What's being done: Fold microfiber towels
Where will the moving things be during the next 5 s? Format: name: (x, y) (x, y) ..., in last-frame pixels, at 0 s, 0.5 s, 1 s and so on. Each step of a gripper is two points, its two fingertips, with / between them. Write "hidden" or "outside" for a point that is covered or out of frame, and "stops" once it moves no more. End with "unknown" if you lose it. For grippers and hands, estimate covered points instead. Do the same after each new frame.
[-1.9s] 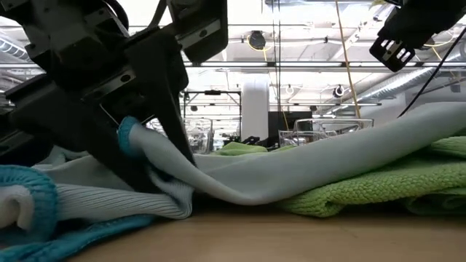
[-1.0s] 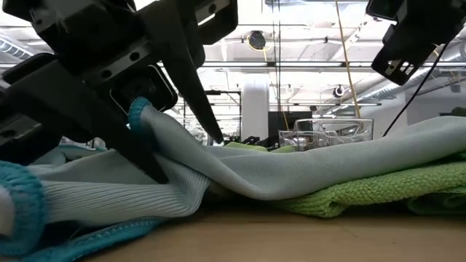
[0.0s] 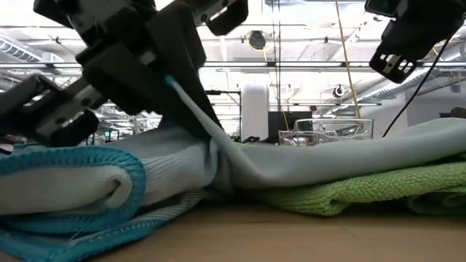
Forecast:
light blue towel with teal trim: (319, 153) (318, 149) (319, 148) (319, 148) (319, 148) (319, 148) (320, 149) (324, 145) (329, 126) (333, 121) (337, 126)
robot's left gripper: (203, 130)/(206, 127) (187, 128)/(210, 112) (185, 119)/(221, 94) (186, 111)/(224, 87) (183, 109)/(222, 87) (191, 121)/(227, 100) (201, 120)/(214, 112) (249, 92)/(250, 91) (294, 44)/(294, 44) (304, 49)/(305, 48) (323, 39)/(324, 38)
robot's right gripper: (381, 50)/(381, 50) (385, 50)/(385, 50) (386, 51)/(386, 51) (390, 50)/(390, 50) (390, 51)/(390, 51) (404, 68)/(404, 68) (402, 62)/(402, 62) (402, 61)/(402, 61) (402, 61)/(402, 61) (398, 62)/(398, 62) (351, 99)/(351, 100)

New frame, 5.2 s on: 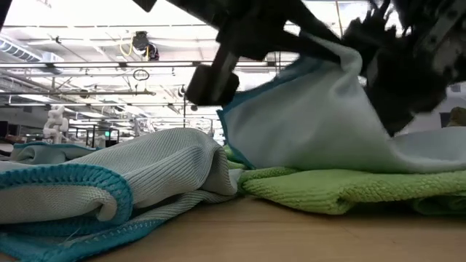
light blue towel with teal trim: (339, 127) (340, 133) (352, 136) (371, 135) (385, 119) (388, 112) (384, 123) (378, 151) stops
green microfiber towel: (371, 188) (371, 190) (375, 192) (383, 197) (397, 201) (408, 202) stops
robot's left gripper: (332, 53)/(333, 52) (342, 72)/(343, 71) (372, 76)/(373, 74) (397, 62)/(400, 57) (412, 23)/(416, 16) (424, 9)/(427, 2) (421, 28)/(426, 19) (405, 59)/outside (351, 33)/outside (254, 72)/(265, 52) (248, 82)/(255, 52)
robot's right gripper: (344, 129)/(344, 129) (355, 116)/(355, 116) (369, 113)/(369, 113) (370, 114)/(370, 114) (406, 73)/(406, 73) (417, 96)/(417, 96) (420, 127)/(420, 127) (421, 119)/(421, 119) (432, 77)/(432, 84) (402, 27)/(393, 62) (428, 26)/(404, 78)

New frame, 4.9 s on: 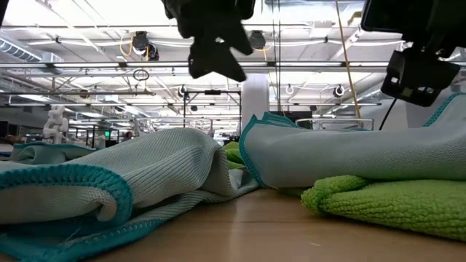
light blue towel with teal trim: (375, 150) (375, 150) (375, 150) (375, 148) (373, 141) (373, 131) (378, 114) (383, 101) (385, 102) (387, 103) (388, 104)
robot's left gripper: (240, 80)/(245, 54) (247, 123)/(254, 97) (264, 132)/(263, 119) (269, 122)/(268, 120) (270, 112)/(269, 111) (273, 96)/(272, 96) (281, 72)/(281, 70) (290, 59)/(290, 58) (294, 58)/(294, 57) (306, 52)/(306, 51) (305, 53)/(306, 50)
robot's right gripper: (431, 33)/(406, 83) (441, 16)/(412, 70) (445, 16)/(410, 69) (449, 18)/(408, 69) outside/(426, 114) outside outside outside outside outside outside

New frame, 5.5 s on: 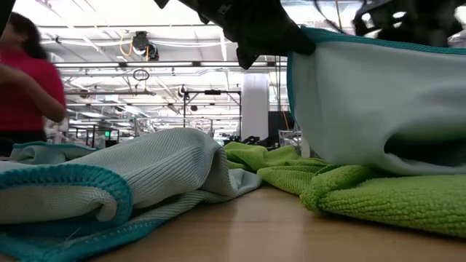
light blue towel with teal trim: (390, 106) (390, 106) (387, 106) (386, 109) (386, 113) (386, 116) (384, 135) (382, 146) stops
robot's left gripper: (306, 51)/(306, 48) (305, 53)/(305, 50) (305, 54)/(306, 51) (311, 48)/(312, 46) (311, 46)/(312, 43) (307, 54)/(313, 43) (293, 66)/(317, 28) (241, 103)/(265, 79) (233, 124)/(262, 96) (234, 126)/(278, 82) (255, 120)/(291, 82)
robot's right gripper: (372, 102)/(388, 130) (338, 108)/(348, 137) (327, 82)/(327, 84) (316, 97)/(316, 100) (343, 92)/(349, 120) (368, 89)/(374, 112) (403, 89)/(406, 111) (402, 90)/(404, 111) (413, 108)/(413, 127) (420, 111)/(419, 130) (428, 93)/(436, 118)

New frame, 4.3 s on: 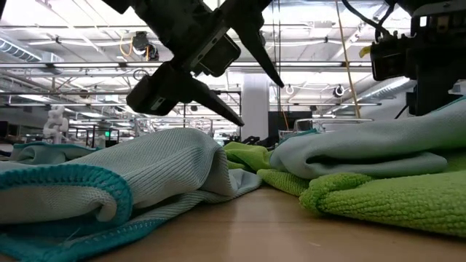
robot's left gripper: (237, 121)/(274, 85) (242, 129)/(283, 91) (258, 120)/(291, 83) (254, 116)/(290, 74) (261, 112)/(294, 72) (260, 112)/(295, 72) (263, 114)/(295, 75) (266, 115)/(294, 77) (268, 113)/(298, 73) (264, 110)/(298, 68) (266, 149)/(317, 90)
robot's right gripper: (420, 112)/(420, 130) (426, 106)/(428, 127) (397, 57)/(413, 87) (371, 23)/(389, 54) outside/(420, 28) outside outside/(425, 22) outside/(366, 11) outside/(365, 10) outside/(365, 10) outside

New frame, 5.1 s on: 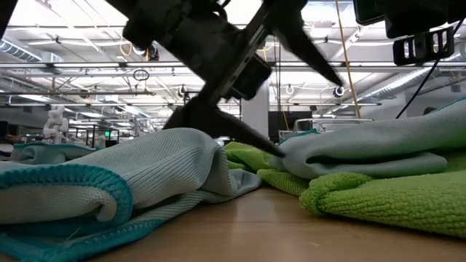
light blue towel with teal trim: (382, 146) (384, 146) (385, 145) (386, 138) (388, 137) (387, 135) (377, 119) (361, 78) (363, 54) (359, 39) (351, 35)
green microfiber towel: (406, 199) (408, 200) (408, 200) (408, 197) (405, 194) (389, 181) (386, 175) stops
robot's left gripper: (274, 152)/(329, 84) (283, 188)/(348, 106) (301, 170)/(343, 113) (339, 120)/(351, 99) (332, 134)/(358, 90) (323, 142)/(334, 126) (332, 109)/(333, 107) (331, 12)/(332, 10) (330, 4)/(331, 2) outside outside
robot's right gripper: outside outside outside outside outside outside outside outside outside outside outside/(355, 1)

